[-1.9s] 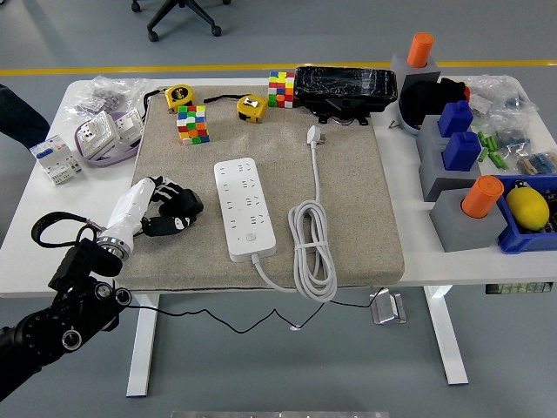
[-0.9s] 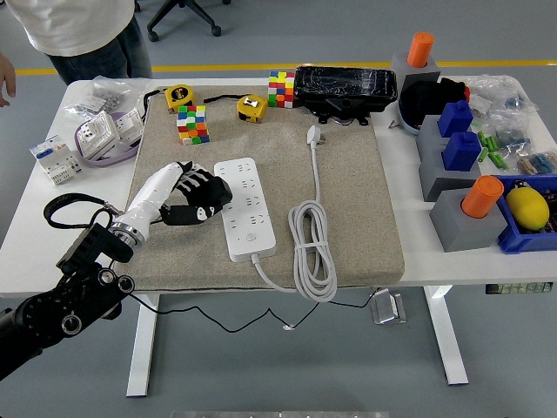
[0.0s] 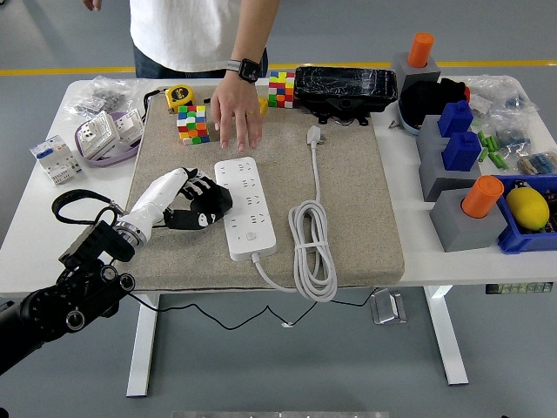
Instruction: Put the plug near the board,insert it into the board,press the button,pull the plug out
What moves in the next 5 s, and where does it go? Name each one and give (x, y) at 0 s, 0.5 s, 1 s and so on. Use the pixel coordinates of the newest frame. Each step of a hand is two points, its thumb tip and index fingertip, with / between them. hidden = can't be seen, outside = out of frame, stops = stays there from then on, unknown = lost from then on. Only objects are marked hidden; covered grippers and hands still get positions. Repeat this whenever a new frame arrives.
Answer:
left robot hand: (218, 217)/(208, 179) (215, 219)/(215, 183) (221, 187)/(201, 144) (201, 215)/(193, 181) (219, 222)/(206, 194) (234, 220)/(217, 194) (249, 213)/(234, 187) (264, 213)/(250, 187) (275, 214)/(263, 188) (279, 216)/(268, 190) (282, 258)/(279, 231)
human hand on the left: (98, 10)/(91, 10) (116, 10)/(108, 12) (111, 19)/(101, 21) (113, 21)/(104, 24) (114, 21)/(105, 23) (115, 21)/(105, 24) (114, 22)/(105, 25) (112, 23)/(103, 26) stops
human hand on the right: (217, 129)/(225, 147) (217, 145)/(227, 162) (217, 145)/(227, 160) (217, 146)/(227, 164) stops

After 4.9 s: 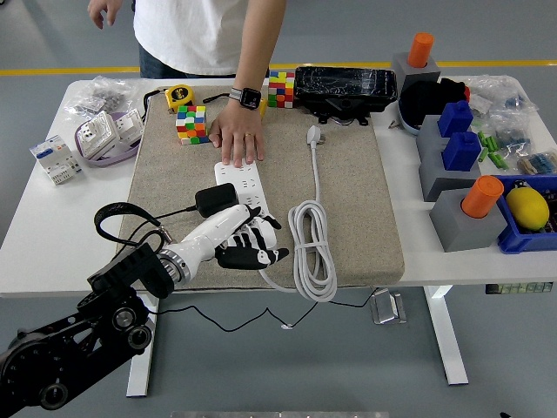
left robot hand: (288, 252)/(280, 227) (264, 266)/(268, 236) (246, 267)/(255, 238) (246, 266)/(256, 239) (251, 262)/(258, 236) (278, 237)/(272, 224) (282, 232)/(273, 222) (278, 237)/(273, 215) (263, 258)/(269, 226) (250, 273)/(259, 235) (250, 270)/(259, 234)
human hand on the left: (111, 24)/(101, 28) (112, 25)/(103, 28) (113, 25)/(105, 29) (114, 25)/(105, 29) (112, 26)/(104, 30) (113, 26)/(104, 30) (115, 26)/(107, 30) (113, 24)/(114, 32) stops

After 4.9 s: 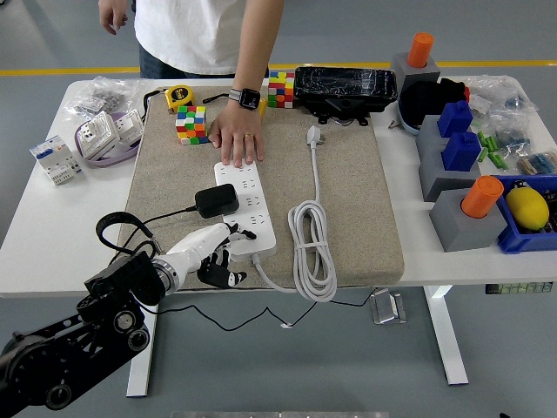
black power adapter plug: (217, 200) (217, 200) (217, 200) (217, 200) (216, 200) (215, 199) (217, 192) (188, 194) (186, 204) (183, 208) (183, 209)
left robot hand: (246, 274)/(256, 238) (265, 254)/(271, 220) (254, 203)/(246, 184) (253, 207)/(247, 175) (238, 215)/(229, 177) (227, 214)/(216, 183) (231, 206)/(215, 175) (202, 208)/(185, 179) (201, 216)/(187, 186) (193, 203)/(176, 174) (168, 167)/(143, 144)
human hand on the left: (117, 29)/(115, 34) (117, 29)/(115, 34) (119, 29)/(117, 34) (118, 30)/(116, 35) (119, 30)/(117, 35) (119, 30)/(117, 35) (118, 30)/(117, 36) (123, 21)/(122, 27) (121, 10)/(122, 16) outside outside
human hand on the right: (217, 146)/(225, 165) (216, 146)/(225, 165) (217, 146)/(226, 165) (217, 146)/(225, 165) (216, 146)/(225, 165) (217, 146)/(225, 165) (217, 146)/(225, 165) (217, 146)/(226, 165) (200, 99)/(210, 115) (178, 38)/(186, 42) outside

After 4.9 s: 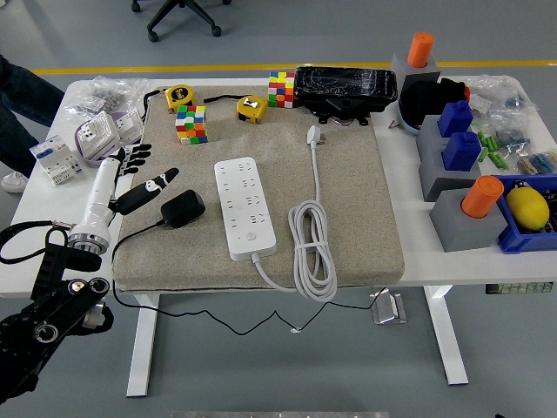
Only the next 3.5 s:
left robot hand: (178, 171)/(151, 146) (132, 151)/(107, 133) (119, 139)/(95, 122) (119, 135)/(96, 119) (125, 138)/(104, 123) (131, 149)/(111, 134) (134, 153)/(115, 139) (124, 138)/(106, 125)
right robot hand: (496, 415)/(527, 416) (495, 406)/(527, 416) (491, 399)/(530, 414) (489, 399)/(530, 414) (491, 400)/(532, 415) (494, 410)/(531, 416) outside (504, 409)/(540, 416)

